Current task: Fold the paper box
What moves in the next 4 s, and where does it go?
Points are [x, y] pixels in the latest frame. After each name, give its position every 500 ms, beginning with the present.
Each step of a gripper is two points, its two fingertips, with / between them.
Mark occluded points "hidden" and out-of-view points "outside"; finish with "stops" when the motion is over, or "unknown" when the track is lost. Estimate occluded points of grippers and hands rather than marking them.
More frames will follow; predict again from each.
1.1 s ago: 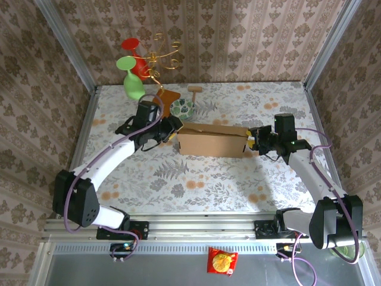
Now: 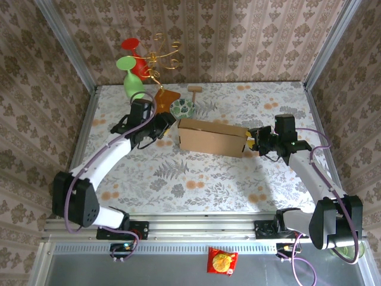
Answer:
brown cardboard box: [213, 138] [213, 139] [213, 142] [214, 147] [213, 149] stops
robot's left gripper: [169, 128]/[175, 121] [176, 128]/[179, 125] [176, 134]/[178, 131] [172, 153]/[176, 151] [145, 143]/[161, 133] [107, 162]/[129, 158] [102, 156]/[124, 151] [109, 146]/[129, 142] [111, 136]/[132, 134]
robot's right gripper: [247, 134]/[248, 140] [248, 135]/[248, 140] [248, 137]/[249, 143] [246, 161]/[251, 166] [256, 139]/[273, 153] [269, 151]/[291, 158] [261, 140]/[282, 142] [256, 133]/[277, 134] [256, 132]/[277, 134]

